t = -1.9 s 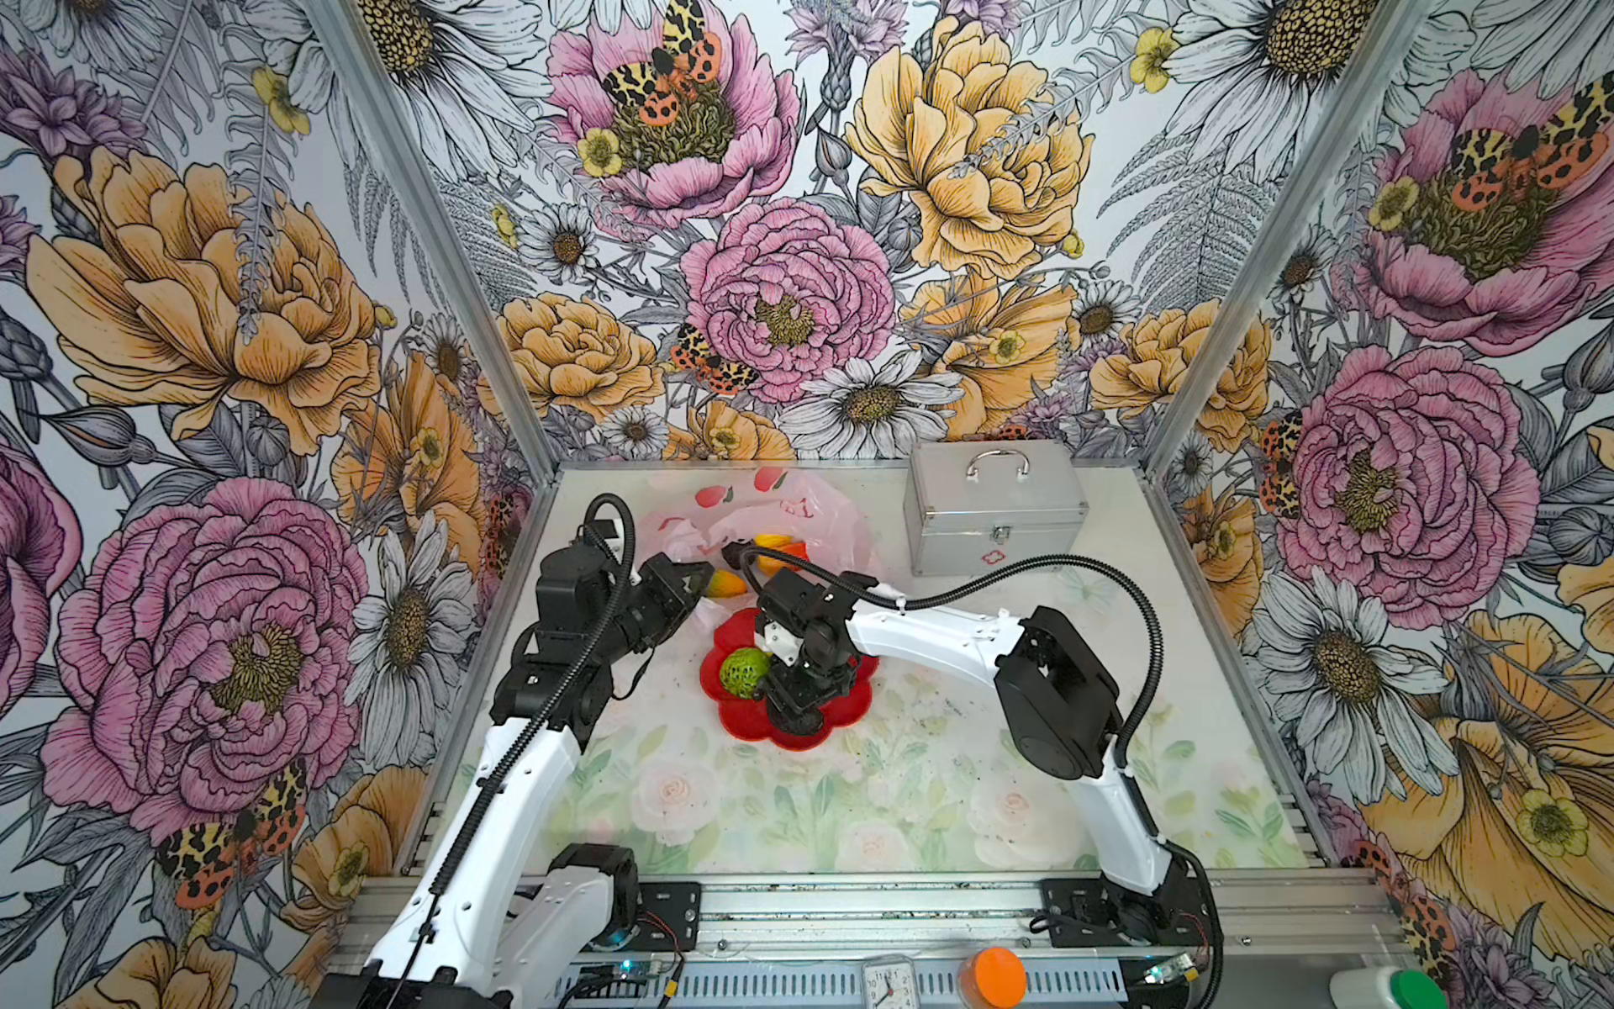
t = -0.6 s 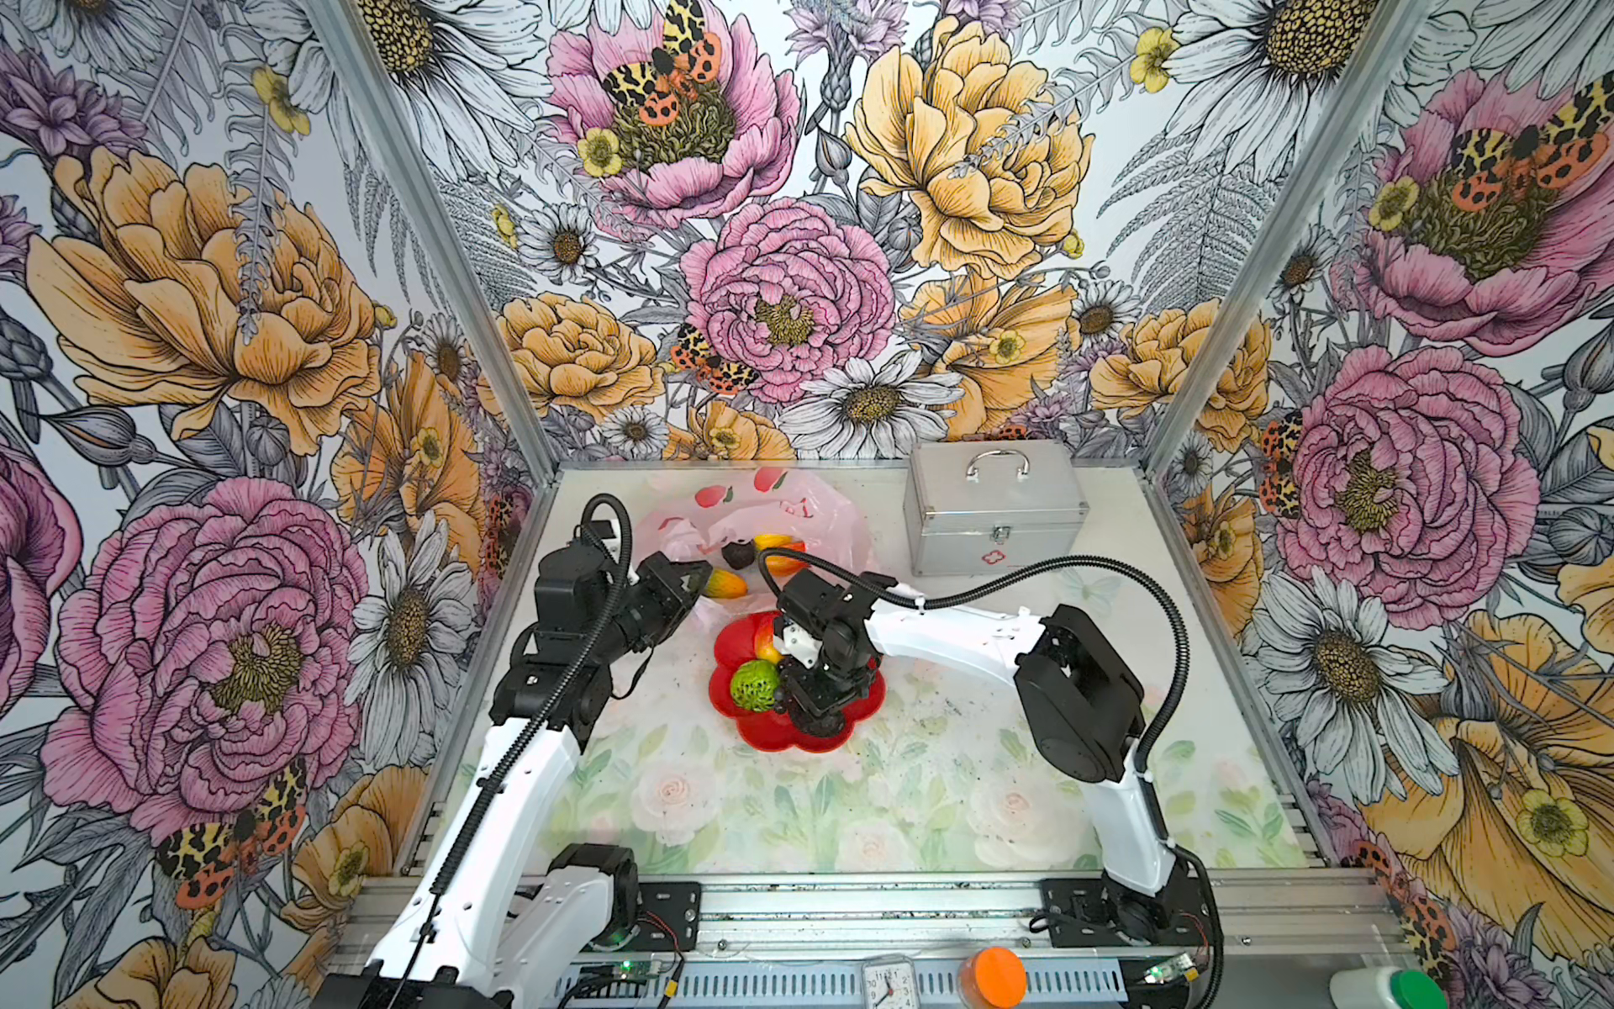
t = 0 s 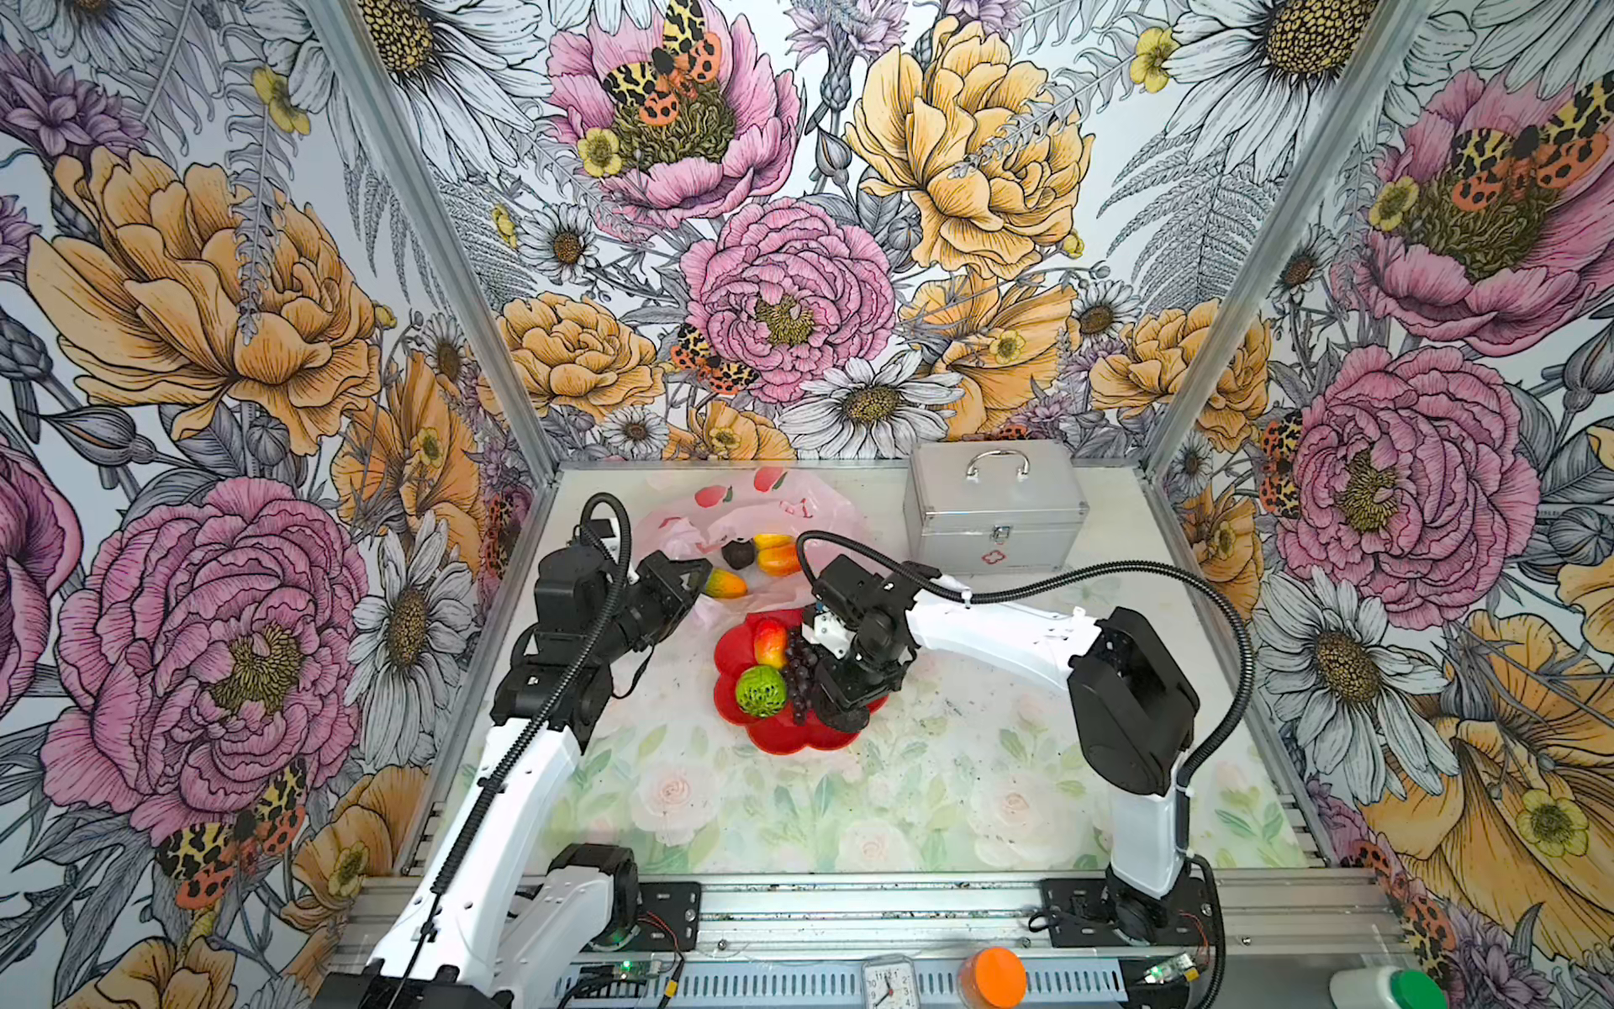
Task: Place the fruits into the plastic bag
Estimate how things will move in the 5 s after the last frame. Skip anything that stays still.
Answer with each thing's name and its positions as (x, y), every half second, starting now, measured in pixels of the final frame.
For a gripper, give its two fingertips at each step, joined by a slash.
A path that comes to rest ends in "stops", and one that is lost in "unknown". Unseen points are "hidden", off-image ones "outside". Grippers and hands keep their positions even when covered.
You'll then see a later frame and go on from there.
dark avocado: (842, 711) (865, 691) (820, 605) (774, 583) (769, 579) (763, 576) (743, 579) (729, 583) stops
robot's right gripper: (828, 714)/(852, 701) (846, 694)/(872, 686) (806, 610)/(831, 606) (760, 584)/(784, 584) (744, 571)/(768, 573) (751, 571)/(777, 573) (751, 566)/(784, 570) (773, 571)/(808, 573) (812, 540)/(850, 540) (814, 500)/(853, 502) (817, 551)/(855, 552)

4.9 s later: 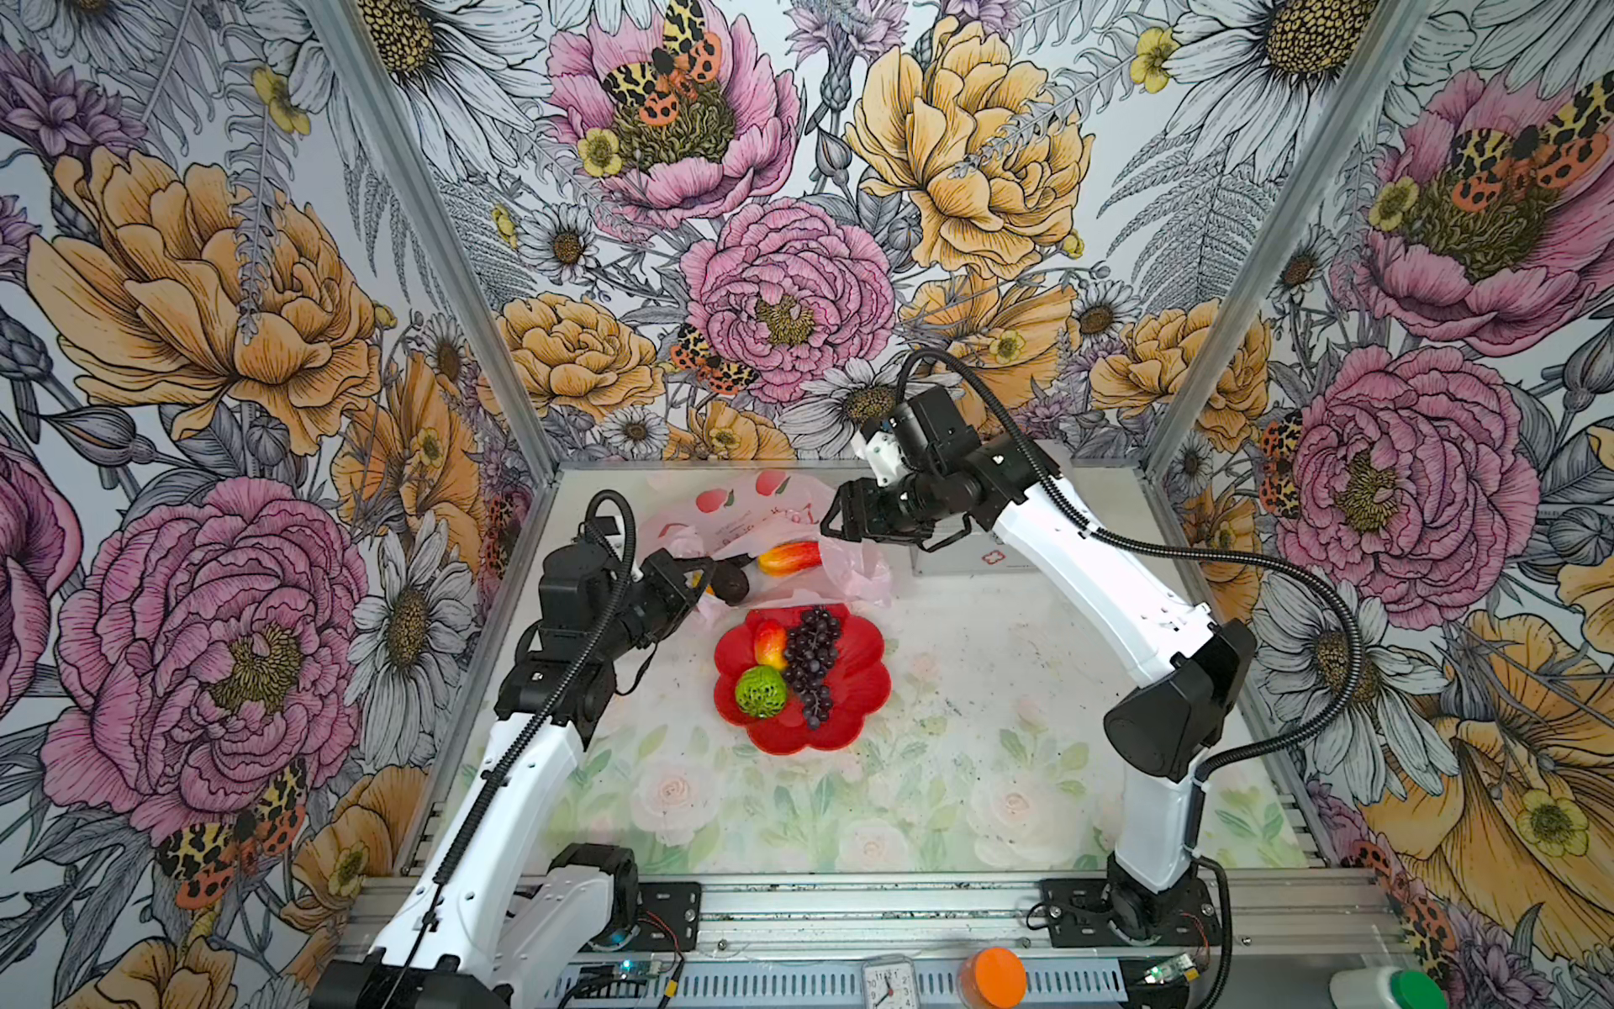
bumpy green fruit: (759, 689) (759, 689) (759, 689) (759, 689) (759, 689) (762, 691) (767, 694) (774, 694) (780, 694) (782, 657) (782, 610)
robot's right gripper: (822, 531)/(860, 533) (778, 652)/(818, 639) (753, 698)/(791, 678) (734, 699)/(786, 667) (734, 702)/(786, 672) (733, 701)/(783, 673) (734, 701)/(782, 675) (745, 693)/(782, 675) (755, 693)/(790, 677) (782, 663)/(818, 651) (800, 599)/(833, 602)

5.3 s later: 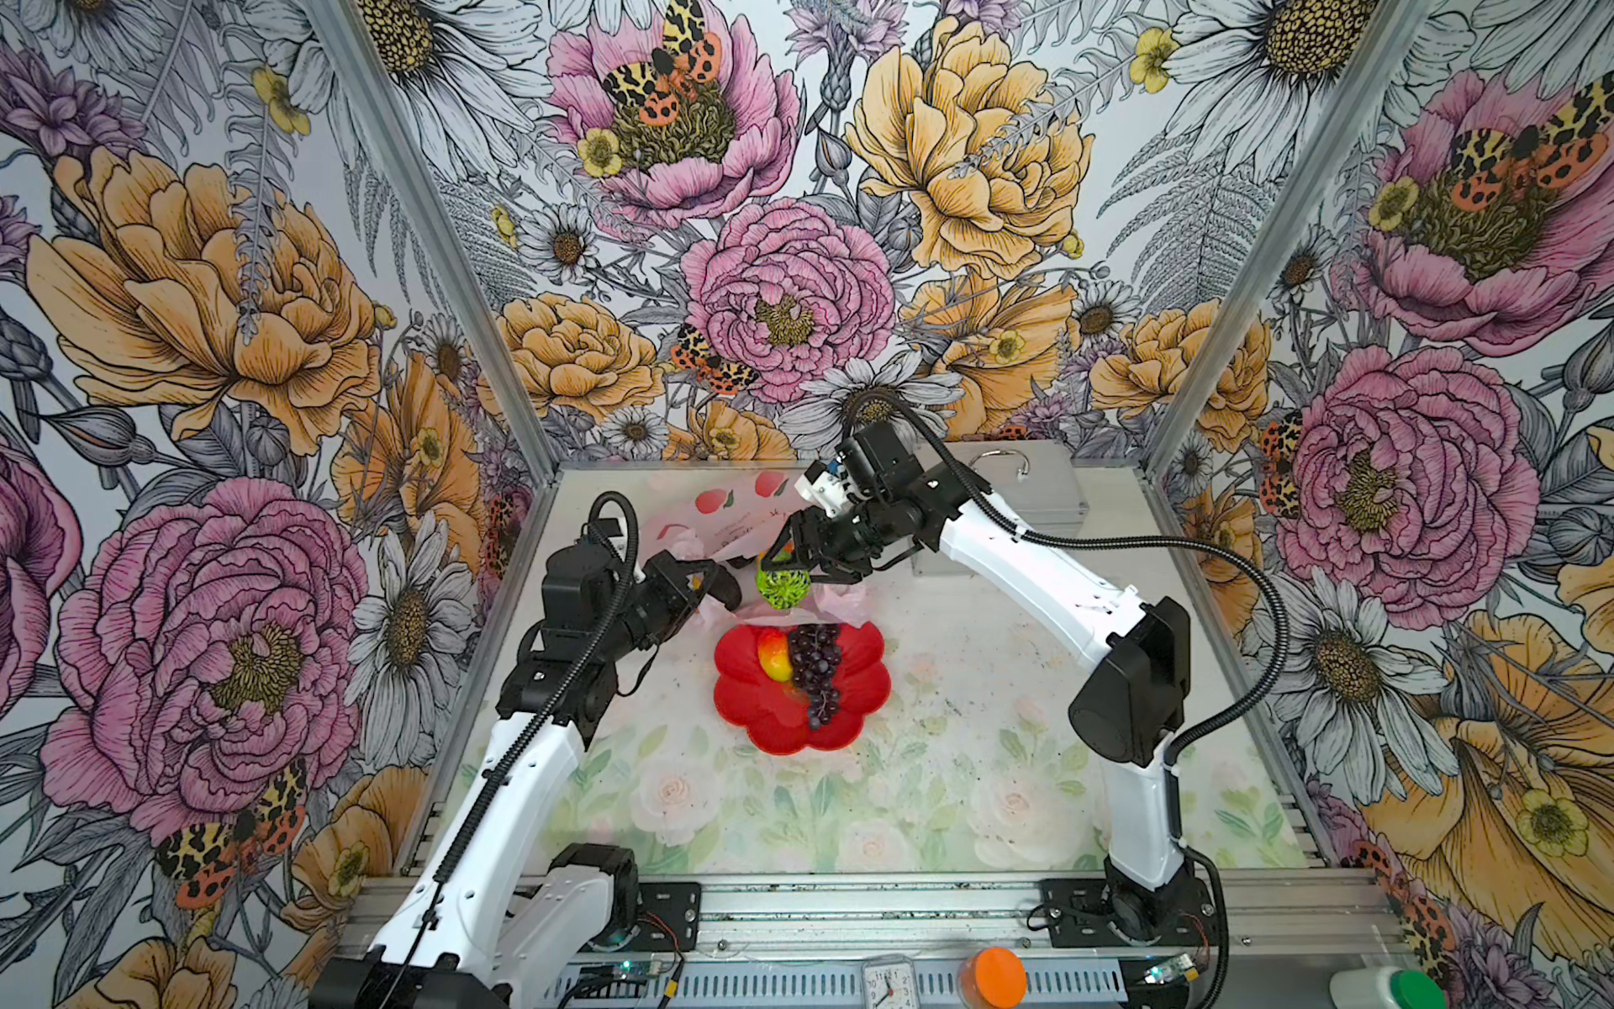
bumpy green fruit: (782, 583) (761, 580) stops
robot's right gripper: (765, 566)/(798, 577) (738, 565)/(768, 581) (735, 559)/(764, 578) (751, 550)/(781, 570) (748, 544)/(783, 569) (749, 541)/(784, 566) (754, 534)/(790, 556) (786, 542)/(834, 558) (789, 663)/(843, 649) (751, 696)/(803, 670) (746, 660)/(790, 640)

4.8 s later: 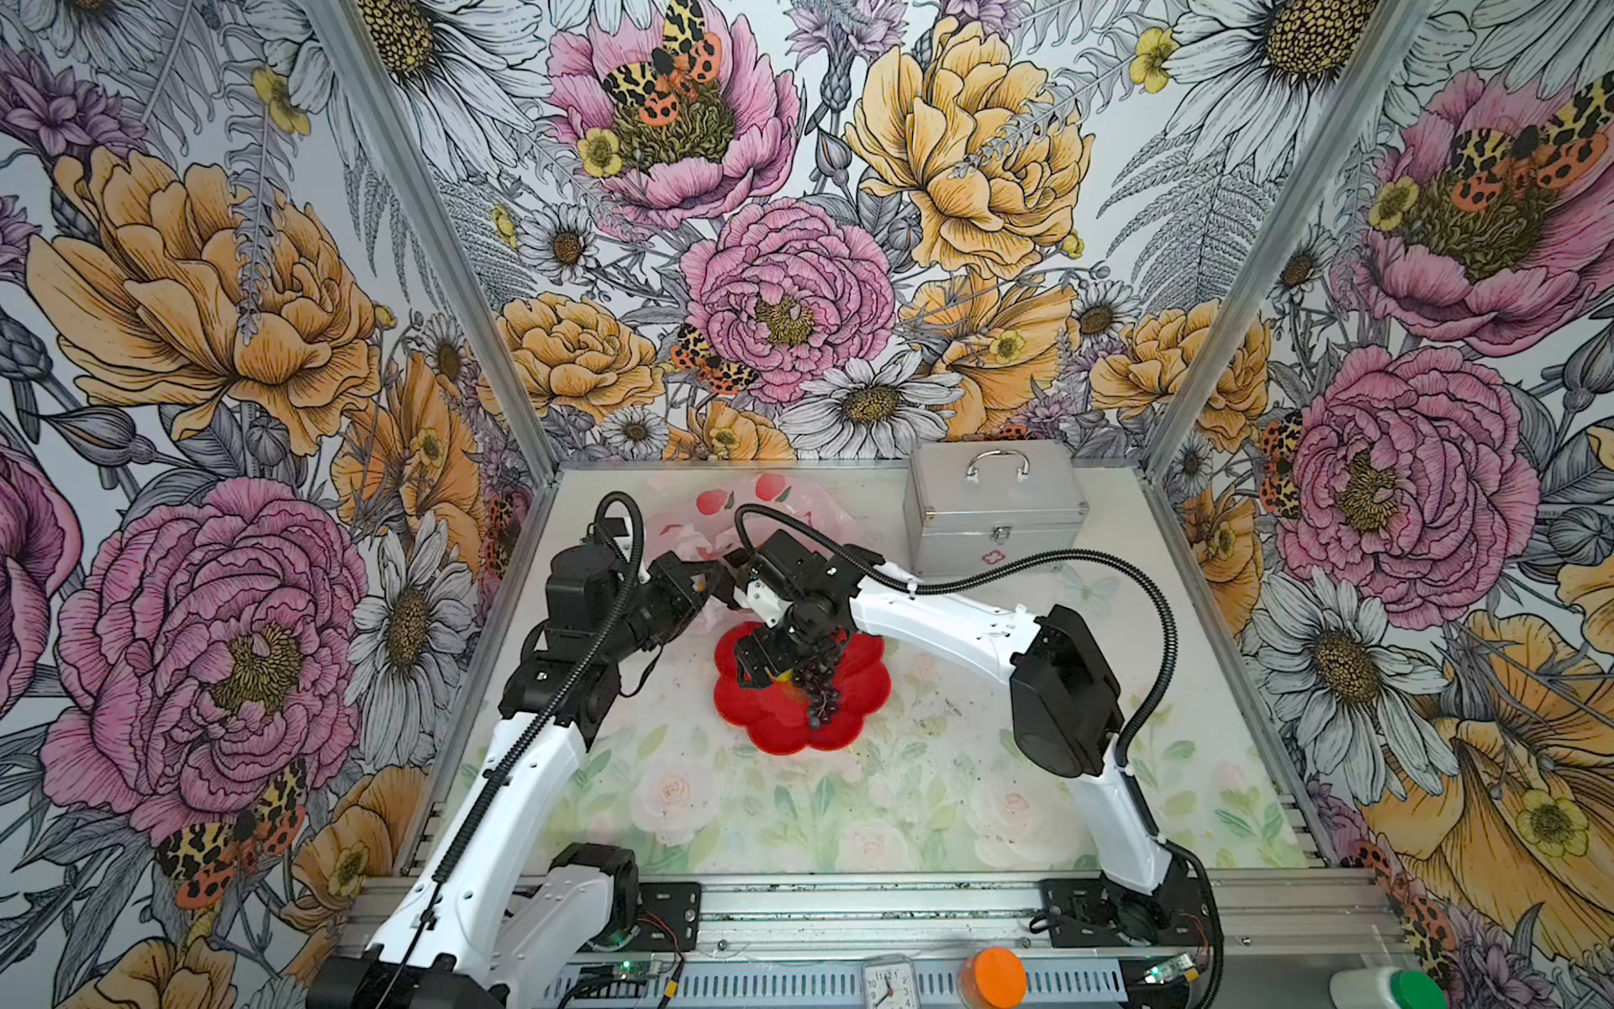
red-yellow peach: (777, 656) (777, 656) (777, 656) (777, 660) (775, 664) (773, 668) (774, 672) (802, 689) (806, 653) (772, 603) (757, 589)
robot's right gripper: (743, 680)/(790, 656) (747, 640)/(790, 623) (740, 636)/(782, 620) (748, 645)/(785, 629) (748, 667)/(784, 649) (752, 682)/(781, 666) (757, 681)/(782, 667) (780, 700)/(805, 691) (808, 656)/(830, 659) (746, 592)/(768, 605) (736, 586)/(759, 600)

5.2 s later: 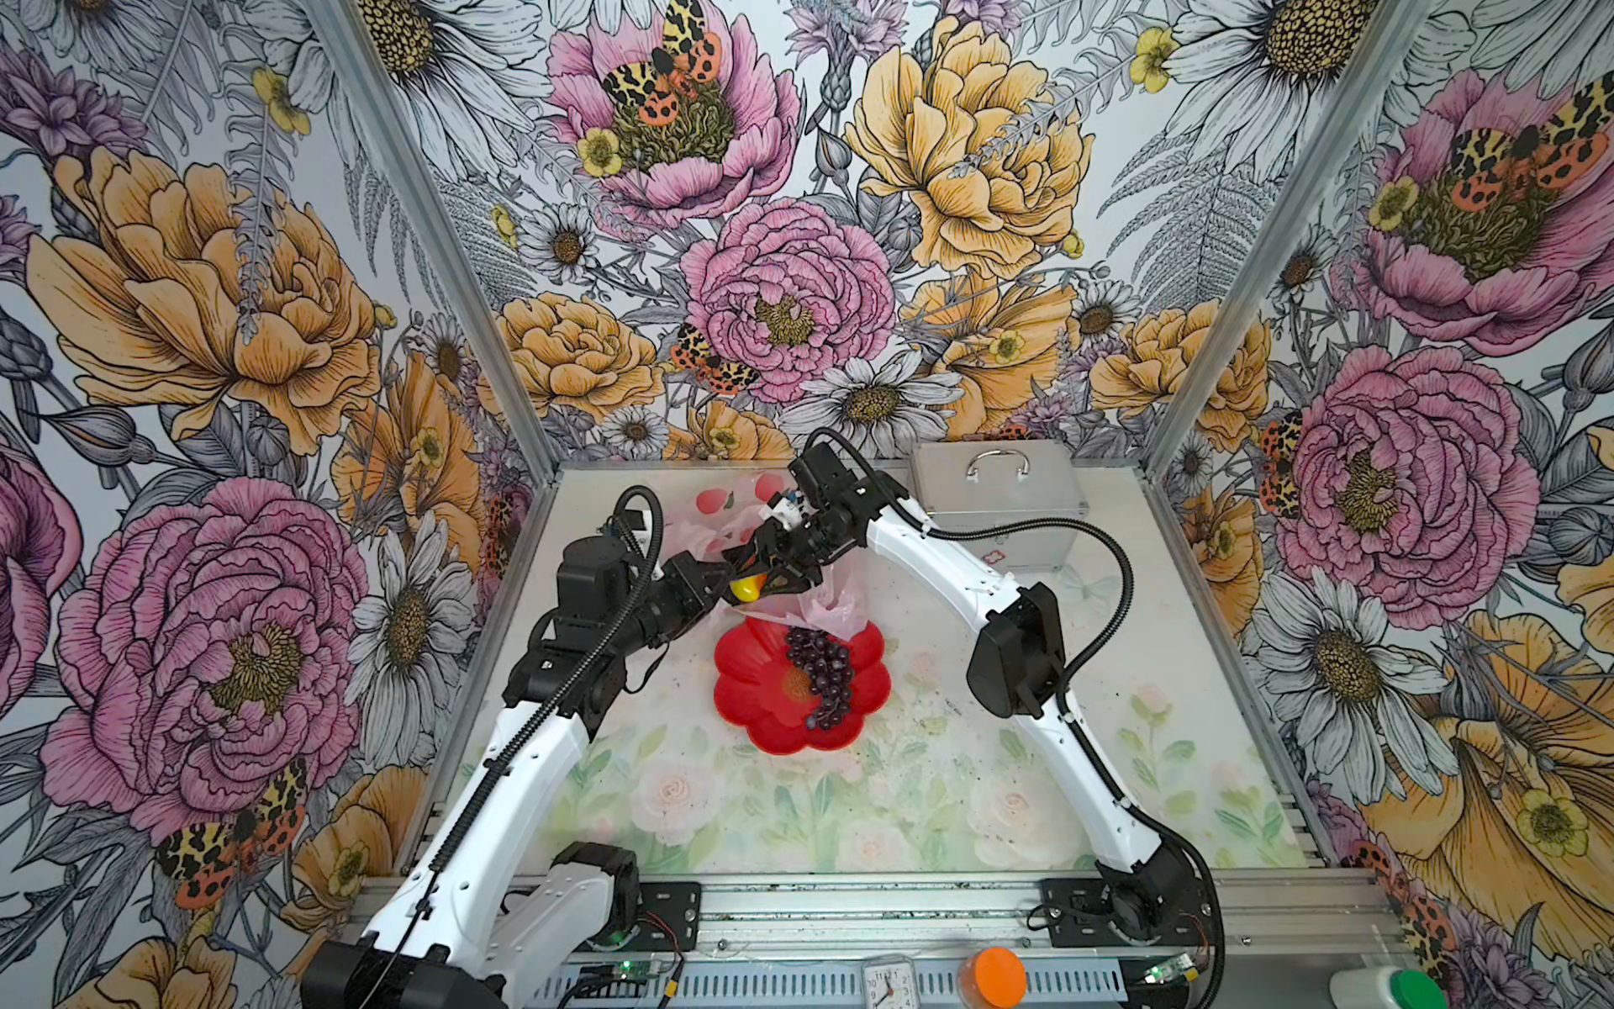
red-yellow peach: (751, 583) (764, 556) (768, 545) stops
robot's right gripper: (734, 577)/(756, 591) (749, 539)/(772, 554) (750, 523)/(785, 543) (743, 518)/(787, 543) (724, 508)/(766, 536) (716, 487)/(752, 519) (730, 440)/(764, 470) (803, 488)/(847, 494) (848, 571)/(901, 555) (813, 660)/(865, 633) (801, 683)/(850, 651)

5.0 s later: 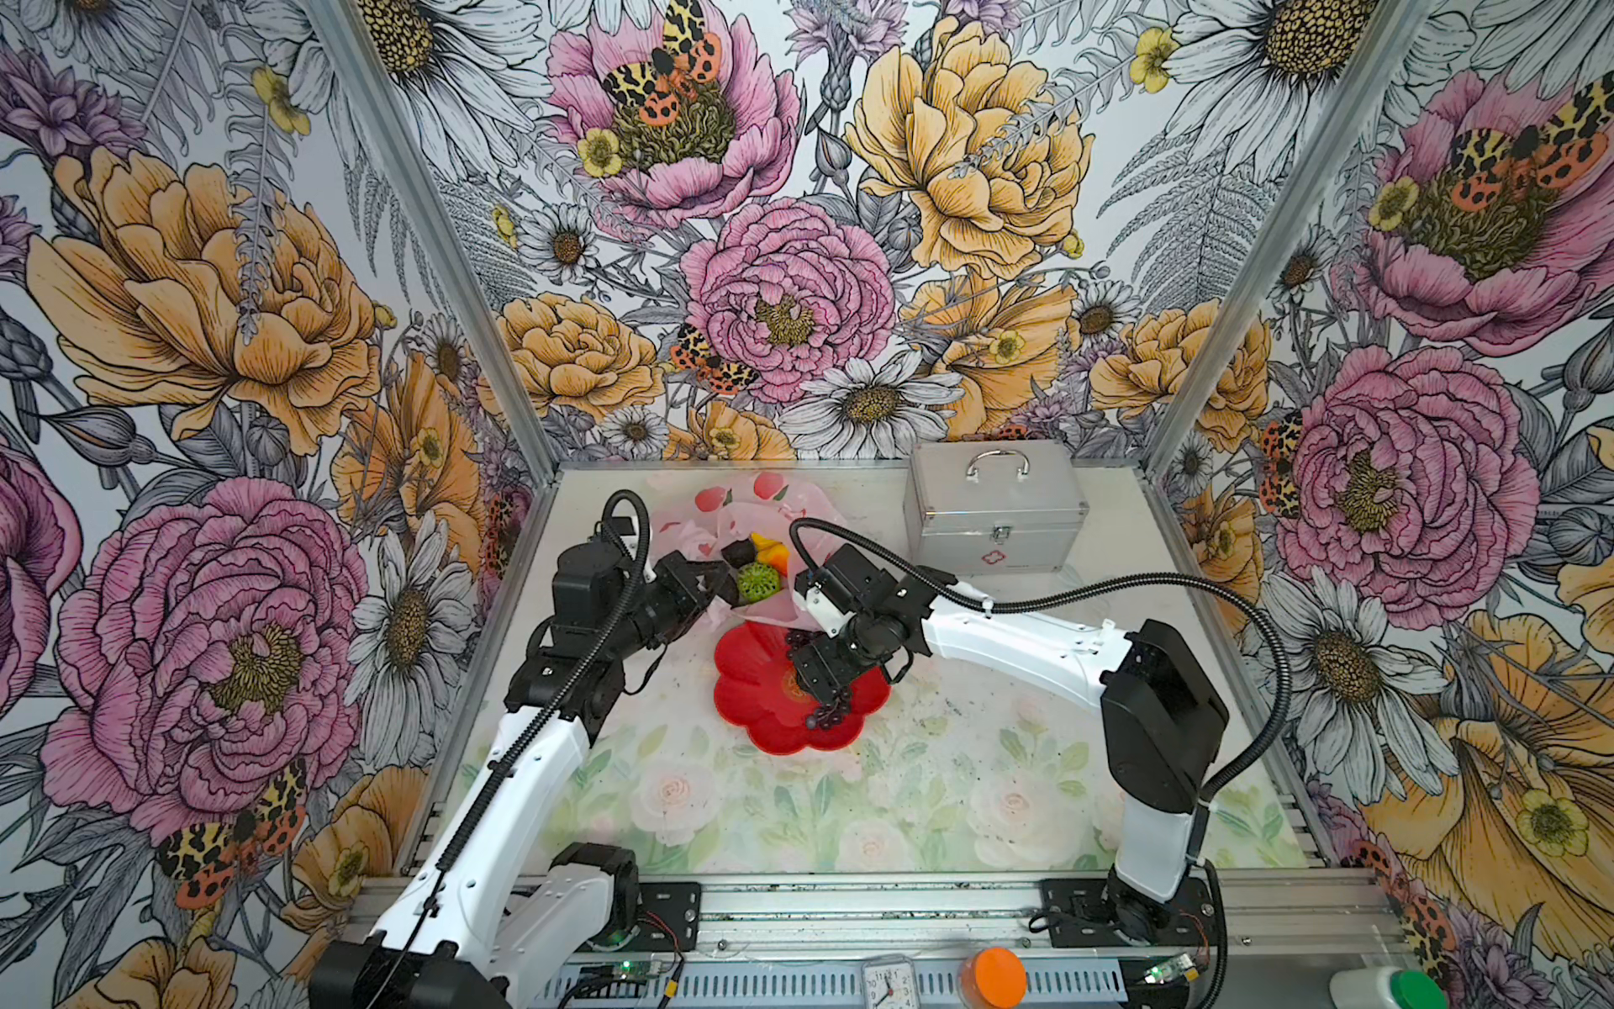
purple grape bunch: (822, 674) (822, 674) (822, 674) (824, 674) (830, 675) (832, 676) (822, 677) (810, 679) (830, 638) (813, 560) (794, 515)
robot's right gripper: (801, 683)/(850, 651) (784, 672)/(830, 637) (790, 673)/(836, 636) (797, 685)/(842, 648) (801, 681)/(841, 647) (815, 671)/(831, 658) (792, 672)/(802, 665) (792, 682)/(800, 676) (810, 636)/(818, 632) (794, 553)/(801, 548) (766, 487)/(773, 482)

